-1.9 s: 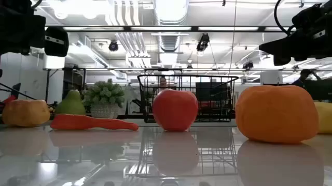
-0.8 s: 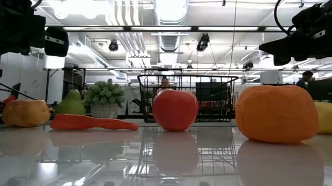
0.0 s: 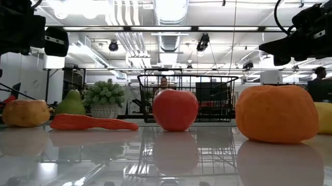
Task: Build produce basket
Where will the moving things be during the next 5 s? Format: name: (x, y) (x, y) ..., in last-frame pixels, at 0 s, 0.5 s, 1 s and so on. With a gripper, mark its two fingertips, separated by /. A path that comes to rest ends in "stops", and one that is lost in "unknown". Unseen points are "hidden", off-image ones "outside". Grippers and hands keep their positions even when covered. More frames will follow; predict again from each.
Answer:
robot's left gripper: (44, 29)/(44, 29) (46, 5)/(46, 5) outside outside outside outside outside outside outside (121, 28)/(121, 28) (94, 70)/(94, 70)
robot's right gripper: (261, 57)/(261, 57) (261, 57)/(261, 57) (261, 57)/(261, 57) (260, 57)/(260, 57) (255, 58)/(255, 58) (255, 52)/(255, 52) stops

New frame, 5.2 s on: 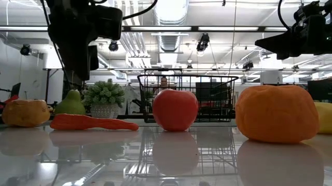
red-orange carrot: (91, 122) (91, 122) (88, 123) (91, 109) (124, 78) (164, 44) (177, 54) (172, 67) (171, 69) (171, 69) hidden
robot's left gripper: (85, 76)/(84, 74) (93, 101)/(83, 98) (83, 124)/(71, 124) (80, 114)/(77, 114) (127, 31)/(125, 28) (173, 17)/(174, 16) (170, 67)/(171, 68) (166, 71)/(168, 72) (165, 72)/(167, 73) (165, 72)/(167, 73) (165, 66)/(168, 68)
robot's right gripper: (254, 52)/(254, 52) (254, 52)/(254, 52) (255, 52)/(255, 52) (255, 52)/(254, 52) (255, 53)/(255, 53) (255, 53)/(255, 53) (255, 52)/(255, 52) (254, 39)/(254, 39) (254, 41)/(254, 41) (254, 40)/(254, 40) (255, 35)/(255, 35)

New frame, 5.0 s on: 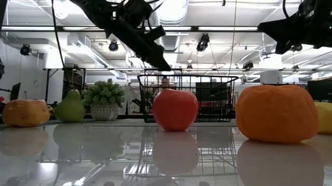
round orange fruit: (276, 114) (276, 114) (276, 114) (276, 114) (276, 114) (276, 114) (276, 114) (270, 114) (268, 114) (271, 114) (271, 114)
robot's left gripper: (165, 66)/(168, 68) (173, 25)/(172, 25) (168, 16)/(167, 16) (145, 3)/(143, 1) outside outside outside (139, 0)/outside (139, 0)/outside outside outside
robot's right gripper: (255, 35)/(255, 35) (257, 17)/(257, 17) (243, 5)/(243, 5) (234, 4)/(234, 4) (245, 13)/(245, 13) (278, 51)/(261, 61) (304, 81)/(263, 93) (282, 97)/(254, 103) (259, 72)/(249, 81) (209, 6)/(209, 7) (244, 41)/(237, 58)

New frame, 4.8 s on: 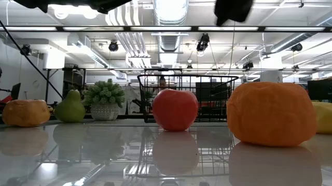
round orange fruit: (271, 114) (271, 114) (271, 114) (269, 112) (203, 11) (191, 57) (195, 94) (196, 108) stops
robot's left gripper: outside outside outside outside outside outside outside outside outside (123, 0)/outside (128, 8)/(124, 3)
robot's right gripper: (223, 24)/(222, 31) (279, 74)/(257, 92) (269, 95)/(250, 106) (254, 93)/(246, 101) outside/(196, 17) (187, 57)/(192, 59) (190, 101)/(196, 100) (189, 104)/(195, 102) (188, 101)/(194, 100) (188, 102)/(196, 101) (184, 79)/(192, 80)

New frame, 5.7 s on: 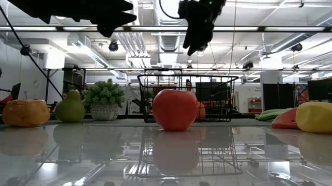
golden-brown potato: (26, 113) (26, 113) (26, 113) (26, 113) (31, 113) (40, 113) (46, 113) (52, 113) (92, 78) (137, 7) (154, 15)
robot's left gripper: (135, 17)/(132, 8) (136, 31)/(133, 21) (93, 68)/(93, 56) (29, 93)/(14, 90) (30, 103)/(16, 103) (32, 108)/(21, 109) (49, 107)/(31, 109) (51, 114)/(38, 116) (91, 78)/(87, 79) (138, 12)/(139, 9) (154, 23)/(158, 22)
robot's right gripper: (186, 48)/(190, 54) (190, 17)/(183, 28) (213, 2)/(197, 16) (216, 13)/(200, 25) (217, 14)/(200, 27) (219, 20)/(202, 33) (220, 22)/(203, 35) (221, 23)/(204, 36) (216, 17)/(200, 29) outside/(184, 3) outside

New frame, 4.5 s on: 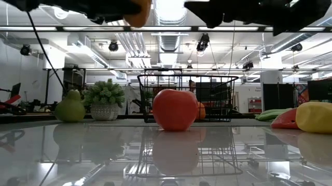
golden-brown potato: (137, 7) (154, 15) (157, 7) (158, 7) (164, 19) (174, 56) (173, 83) hidden (161, 110) stops
robot's left gripper: (138, 12)/(139, 9) (154, 23)/(158, 22) (156, 10)/(159, 7) (156, 12)/(159, 8) (145, 23)/(151, 23) (127, 5)/(133, 8) (117, 12)/(122, 15) (117, 13)/(122, 15) (126, 26)/(125, 8) (143, 32)/(145, 12) (144, 34)/(148, 15)
robot's right gripper: outside/(184, 3) outside outside/(158, 6) outside/(158, 7) (162, 16)/(163, 21) (176, 53)/(178, 54) (169, 94)/(172, 94) (168, 102)/(171, 102) (167, 78)/(171, 79) (168, 46)/(169, 50) (174, 47)/(174, 51)

